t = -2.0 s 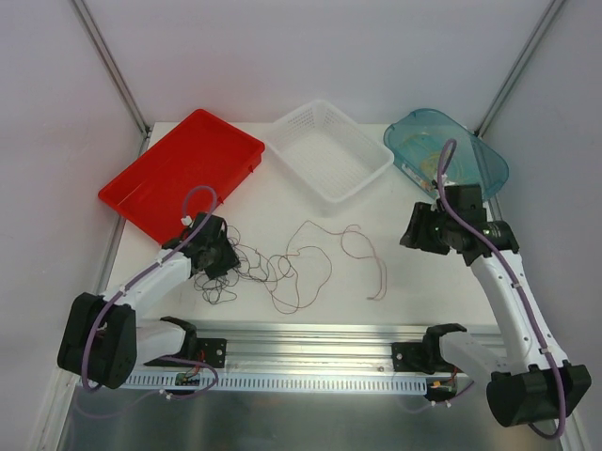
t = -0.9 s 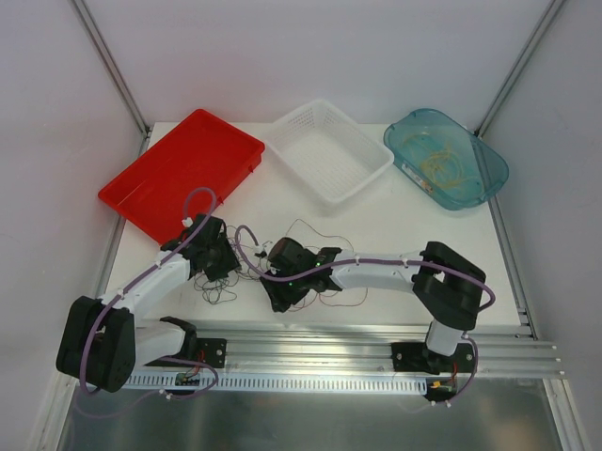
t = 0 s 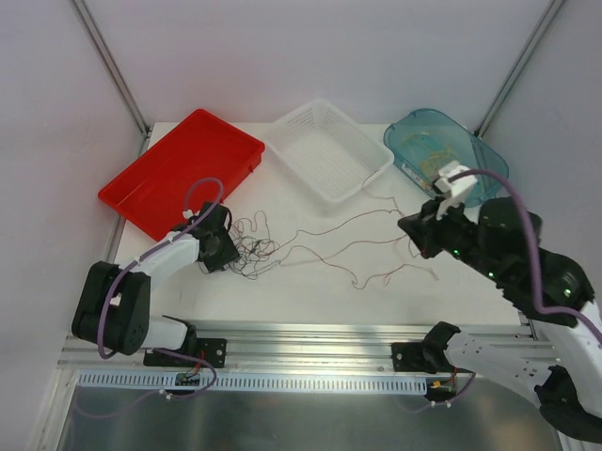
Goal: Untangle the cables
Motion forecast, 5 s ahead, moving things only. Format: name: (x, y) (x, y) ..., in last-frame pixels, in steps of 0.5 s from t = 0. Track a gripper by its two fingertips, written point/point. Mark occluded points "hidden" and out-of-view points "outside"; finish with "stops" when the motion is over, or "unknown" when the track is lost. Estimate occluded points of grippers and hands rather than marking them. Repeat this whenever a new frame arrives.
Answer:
short red cable: (371, 244) (414, 226) (386, 242) (383, 247) (379, 251) (376, 255) (379, 253) (386, 242) (408, 202) (380, 218) (369, 216)
tangled black cable: (245, 248) (233, 244) (232, 247) (231, 247) (229, 246) (228, 246) stops
robot's left gripper: (223, 267)/(235, 260) (209, 263)/(218, 257) (204, 258)/(219, 247) (217, 258)/(240, 245) (264, 272)/(289, 272) (297, 281)/(319, 287) (287, 286)/(306, 286) (259, 282)/(277, 277) (244, 284)/(264, 278) (287, 247)/(314, 248) (328, 231)/(353, 233)
robot's right gripper: (400, 220)/(400, 220) (460, 196)/(460, 196) (389, 227)/(400, 223) (373, 254)/(391, 249) (363, 260)/(374, 256) (359, 272)/(371, 268) (374, 281)/(377, 280) (402, 212)/(402, 212) (445, 172)/(445, 172) (399, 182)/(399, 182) (379, 187)/(379, 187)

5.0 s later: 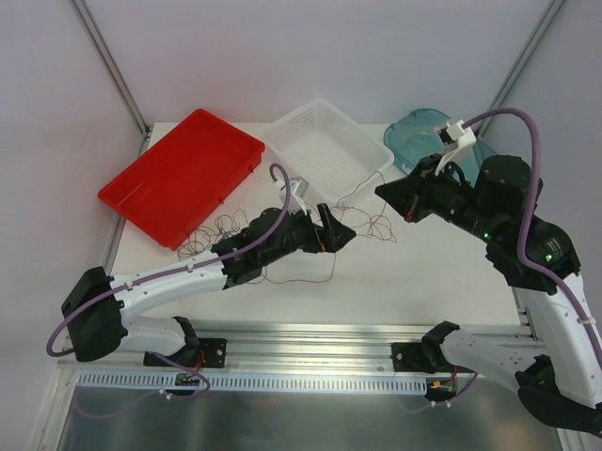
short red cable: (369, 216) (361, 229) (342, 247) (347, 225) (355, 206) (355, 209) (351, 211) (362, 213) (381, 216) (377, 216) (370, 216)
robot's left gripper: (328, 229)/(354, 231) (315, 225)/(342, 223) (309, 218)/(331, 211) (290, 233)/(313, 224) (268, 248)/(294, 240) (295, 248)/(314, 260) (318, 251)/(329, 267) (322, 259)/(322, 260) (300, 247)/(301, 248) (270, 251)/(286, 256) (292, 258)/(308, 272)
robot's right gripper: (378, 187)/(378, 187) (359, 200)/(359, 200) (330, 212)/(330, 212) (339, 199)/(339, 199) (368, 163)/(368, 163) (359, 173)/(359, 173) (356, 182)/(356, 182) (369, 185)/(369, 185) (428, 180)/(428, 180) (419, 188)/(419, 188) (381, 199)/(381, 199)

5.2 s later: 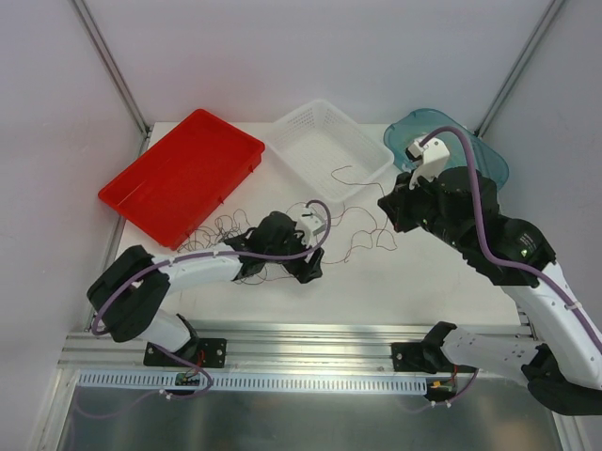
short red cable: (368, 216) (370, 218) (372, 219) (398, 226) (423, 235) (402, 226) (377, 215) (378, 197) (435, 178) (472, 212) (490, 189)
long red cable: (307, 244) (307, 246) (307, 248) (297, 237) (291, 238) (300, 245) (310, 252) (318, 258) (308, 257) (295, 257) (298, 255)
robot's left gripper: (307, 255)/(321, 272) (325, 256)/(332, 273) (326, 260)/(326, 261) (274, 236)/(275, 237) (234, 240)/(235, 240) (240, 246)/(242, 246) (293, 270)/(294, 271) (331, 304)/(331, 306) (288, 296)/(289, 297) (243, 282)/(245, 282) (228, 269)/(230, 269)
robot's right gripper: (381, 200)/(381, 200) (379, 205)/(379, 205) (394, 208)/(394, 208) (450, 217)/(450, 217) (490, 215)/(490, 215) (463, 202)/(463, 202) (395, 193)/(395, 193) (374, 172)/(374, 172) (481, 119)/(481, 119) (597, 143)/(597, 143) (564, 149)/(564, 149)

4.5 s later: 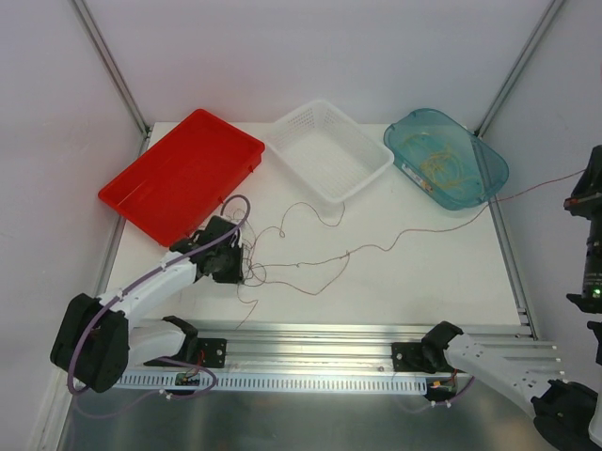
short red cable: (472, 217) (491, 187) (445, 214) (399, 242) (370, 259) (369, 259) (365, 261) (360, 264) (374, 272) (385, 279) (386, 276)
white plastic basket: (328, 151) (328, 151) (328, 151) (328, 151) (328, 151) (327, 150) (326, 151) (325, 152) (334, 158) (339, 164) (340, 164)
robot's left gripper: (242, 280)/(243, 280) (230, 269)/(231, 269) (255, 266)/(256, 266) (259, 269)/(260, 269) (258, 274)/(259, 274) (258, 275)/(259, 275) (258, 275)/(259, 275) (258, 275)/(258, 275) (251, 267)/(252, 267) (245, 260)/(246, 260) (244, 270)/(257, 271)
robot's right gripper: outside (550, 149)/(550, 149) (396, 248)/(406, 247) (367, 244)/(386, 239) (347, 246)/(359, 237) (342, 243)/(354, 232) (339, 246)/(348, 236) (349, 243)/(351, 241) (373, 247)/(373, 247) (390, 252)/(390, 252) (393, 230)/(393, 230)

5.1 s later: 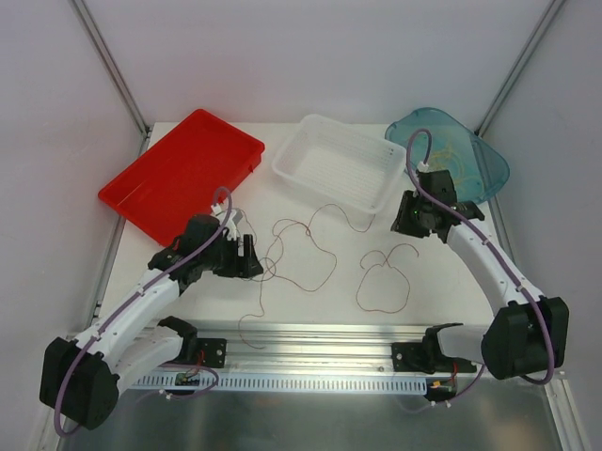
short red cable: (387, 275) (386, 277) (386, 280) (392, 241) (377, 160) (370, 161) (364, 171) (361, 170) (359, 164) (358, 160) (350, 170)
robot's left gripper: (242, 267)/(262, 269) (240, 238)/(268, 246) (234, 229)/(262, 240) (231, 229)/(260, 239) (231, 229)/(260, 240) (231, 232)/(260, 242) stops
robot's right gripper: (393, 228)/(400, 230) (384, 260)/(404, 267) (389, 270)/(394, 271) (401, 234)/(401, 234) (386, 140)/(386, 140) (354, 142)/(368, 134) (352, 188)/(366, 179) (362, 166)/(375, 164) (360, 160)/(366, 160) (364, 152)/(364, 152) (361, 152)/(361, 152)

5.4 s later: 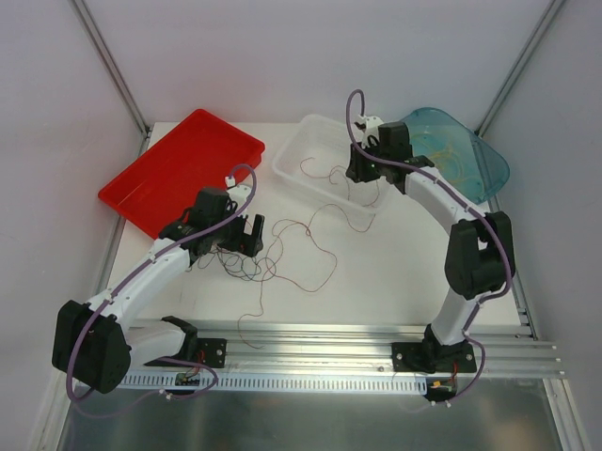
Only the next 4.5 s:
long red cable: (297, 259) (297, 259) (297, 259) (297, 259) (297, 261) (297, 263) (297, 266) (299, 268) (301, 269) (310, 270)
robot's right gripper: (348, 173)/(355, 171) (342, 201)/(352, 195) (346, 234)/(359, 225) (339, 226)/(353, 216) (342, 230)/(351, 224) (348, 236)/(348, 236) (343, 246)/(343, 246) (351, 262)/(366, 258) (324, 266)/(340, 265) (345, 262)/(345, 262)

